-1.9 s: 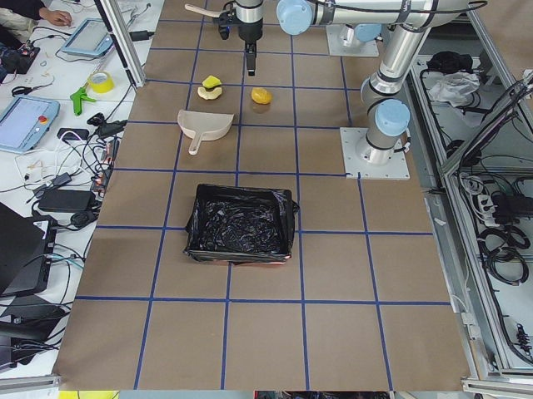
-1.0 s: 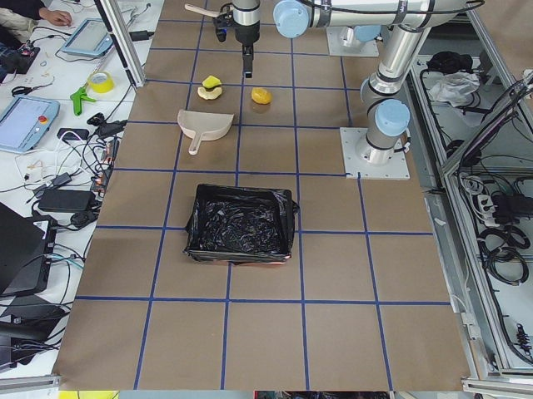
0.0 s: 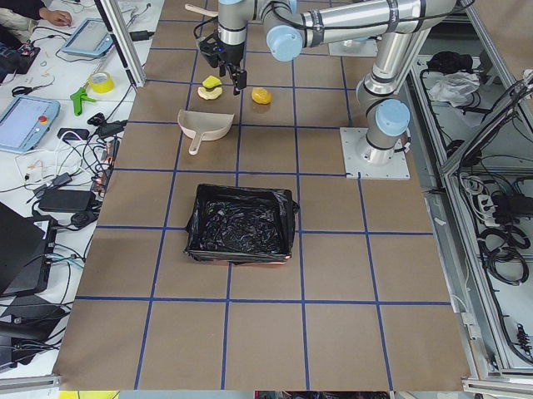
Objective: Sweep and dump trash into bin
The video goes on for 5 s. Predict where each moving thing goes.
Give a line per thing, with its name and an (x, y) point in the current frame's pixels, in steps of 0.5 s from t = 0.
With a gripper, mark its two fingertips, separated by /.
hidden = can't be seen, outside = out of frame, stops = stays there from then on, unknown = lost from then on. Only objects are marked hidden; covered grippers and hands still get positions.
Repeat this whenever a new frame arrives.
beige hand brush: (213, 15) (213, 15) (213, 15) (213, 15) (213, 15) (213, 15) (213, 15) (213, 15) (212, 13) (209, 21) (205, 30)
robot's left gripper: (236, 96)/(222, 80) (239, 111)/(220, 99) (222, 120)/(201, 111) (210, 130)/(188, 122) (204, 140)/(182, 133) (203, 145)/(182, 139) (202, 146)/(183, 141) (196, 143)/(189, 141) (194, 139)/(186, 136) (195, 133)/(187, 131) (201, 124)/(193, 122)
robot's right gripper: outside outside outside (193, 8)/outside (195, 15)/(199, 6) (196, 17)/(199, 10) (196, 16)/(198, 11) (196, 15)/(197, 13) (194, 13)/(195, 10) (188, 21)/(190, 18) (184, 30)/(186, 27)

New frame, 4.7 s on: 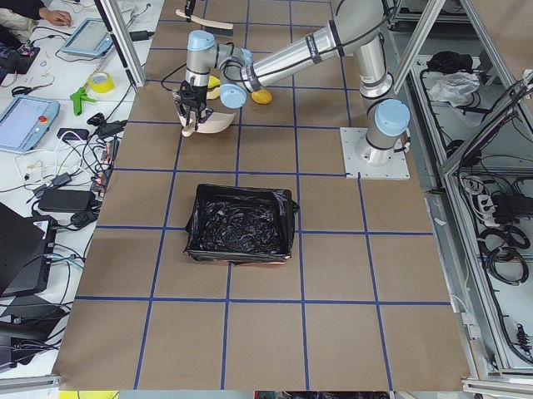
beige dustpan: (206, 121) (206, 119) (206, 117) (207, 117) (207, 117) (207, 117) (207, 117) (207, 117) (208, 116) (211, 115) (215, 113)
beige hand brush: (207, 24) (203, 35) (199, 47) (197, 56) (195, 65) (194, 74) (195, 84) (197, 87) (206, 83) (222, 71) (238, 58)
yellow sponge piece: (212, 82) (212, 82) (212, 82) (211, 84) (210, 87) (209, 92) (205, 104) (203, 110) (204, 112) (207, 111) (211, 110)
pale croissant: (210, 93) (210, 93) (210, 93) (210, 94) (209, 95) (209, 100) (207, 112) (206, 115) (207, 116) (211, 115) (214, 113)
robot's left gripper: (198, 126)/(190, 124) (202, 126)/(194, 124) (203, 129)/(195, 127) (203, 131)/(195, 129) (203, 131)/(195, 129) (203, 131)/(195, 130) (203, 132)/(195, 130) (203, 131)/(195, 130) (203, 132)/(195, 130) (203, 131)/(196, 129) (208, 127)/(201, 125)
robot's right gripper: (186, 24)/(188, 21) (184, 35)/(185, 32) (184, 46)/(186, 43) (182, 53)/(185, 50) (180, 63)/(182, 60) (174, 71)/(177, 68) (176, 81)/(179, 79) (179, 86)/(182, 84) (183, 81)/(186, 79) (197, 67)/(200, 64) (219, 56)/(221, 52)

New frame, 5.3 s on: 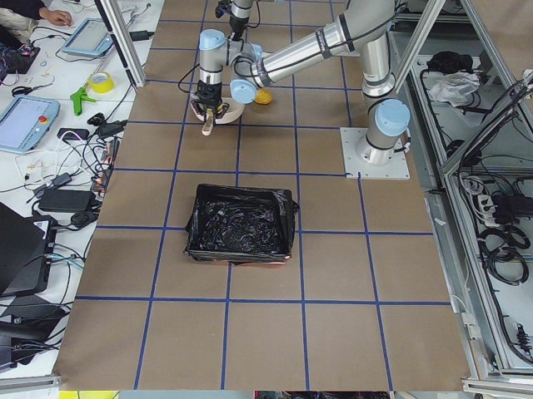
beige dustpan: (217, 112) (226, 117) (237, 118) (248, 119) (253, 119) (253, 119) (252, 119) (252, 118) (252, 118) (248, 114) (242, 109)
beige hand brush: (247, 52) (256, 59) (257, 64) (256, 69) (250, 75) (242, 82) (235, 88) (236, 90) (236, 92) (235, 78) (232, 56)
yellow sponge piece: (212, 109) (222, 113) (233, 115) (244, 115) (249, 115) (248, 115) (248, 115) (249, 115) (250, 115) hidden hidden
pale croissant: (216, 112) (225, 117) (237, 118) (248, 119) (253, 120) (253, 120) (252, 120) (252, 120) (252, 120) hidden hidden
orange-yellow bread roll: (261, 96) hidden hidden hidden hidden hidden (245, 103) (240, 105) (236, 107) (230, 103) (224, 96)
robot's left gripper: (213, 126)/(205, 125) (222, 132)/(214, 130) (241, 135)/(233, 134) (254, 135)/(246, 134) (258, 135)/(250, 134) (257, 135)/(250, 134) (257, 135)/(250, 134) (257, 135)/(249, 134) (256, 134)/(249, 133) (254, 133)/(247, 132) (254, 131)/(246, 130)
robot's right gripper: (230, 52)/(232, 48) (240, 54)/(242, 51) (243, 60)/(246, 57) (239, 66)/(241, 63) (233, 72)/(236, 69) (225, 79)/(227, 76) (218, 85)/(221, 82) (218, 86)/(221, 84) (222, 91)/(225, 88) (222, 84)/(225, 81) (219, 61)/(221, 57)

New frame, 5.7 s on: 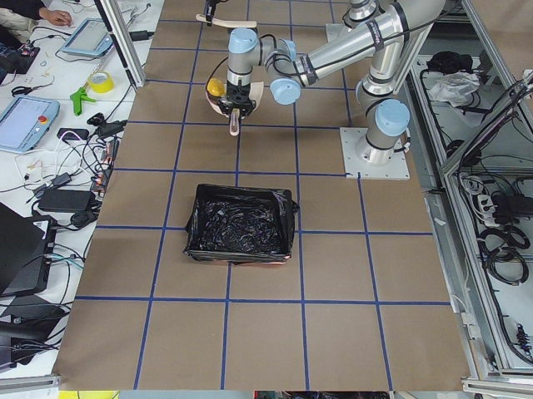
beige dustpan: (235, 101) (233, 122) (230, 142) (240, 176) (250, 213) (247, 241) (236, 237) (225, 233) (214, 230) (214, 201) (216, 172)
beige hand brush: (228, 25) (220, 20) (211, 16) stops
yellow sponge piece: hidden hidden hidden hidden (250, 213) (245, 235) (239, 231) (233, 227) (228, 223) stops
orange-yellow bread roll: (216, 87) (212, 104) (207, 120) (217, 151) (229, 182) hidden hidden hidden (262, 225) stops
robot's left gripper: (239, 123)/(230, 122) (222, 136)/(213, 135) (224, 167)/(214, 165) (232, 204)/(222, 201) (234, 243)/(224, 238) (223, 266)/(213, 260) (203, 254)/(194, 246) (190, 236)/(183, 228) (177, 223)/(171, 215) (174, 201)/(168, 193) (186, 170)/(179, 164)
robot's right gripper: (209, 26)/(210, 23) (198, 15)/(199, 12) (191, 15)/(192, 12) (191, 16)/(191, 13) (191, 16)/(191, 13) (191, 17)/(192, 14) (192, 18)/(192, 15) (192, 19)/(194, 14) (192, 17)/(194, 9) (195, 9)/(197, 0) outside

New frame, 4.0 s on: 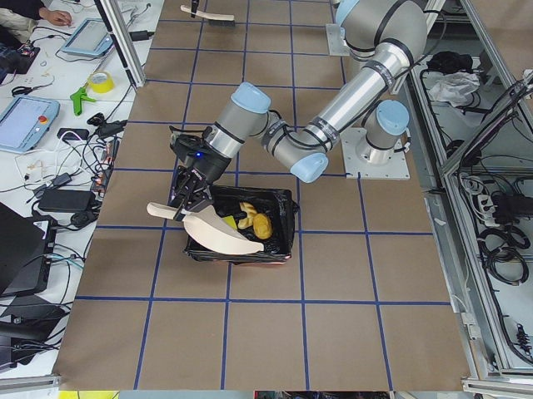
beige dustpan: (213, 229) (214, 199) (216, 170) (218, 144) (212, 126) (207, 121) (205, 122) stops
robot's left gripper: (176, 222)/(171, 214) (174, 198)/(168, 191) (187, 169)/(179, 163) (192, 150)/(183, 144) (194, 135)/(185, 131) (196, 135)/(188, 132) (197, 141)/(189, 139) stops
robot's right gripper: (192, 17)/(194, 9) (195, 8)/outside outside outside outside outside stops

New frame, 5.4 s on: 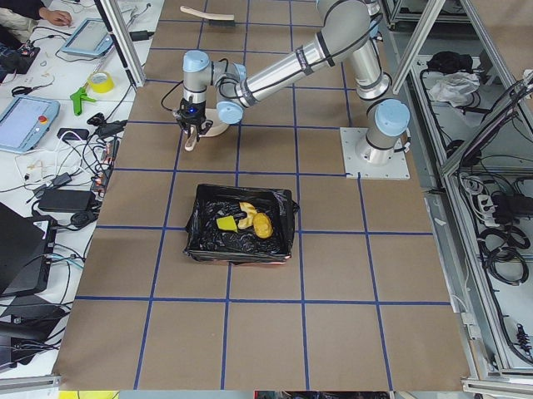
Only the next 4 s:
robot's left gripper: (198, 141)/(190, 139) (198, 141)/(190, 139) (199, 140)/(190, 138) (199, 131)/(185, 127) (198, 108)/(181, 93) (207, 91)/(201, 74) (221, 80)/(220, 65) (242, 69)/(242, 53) (249, 67)/(250, 50)

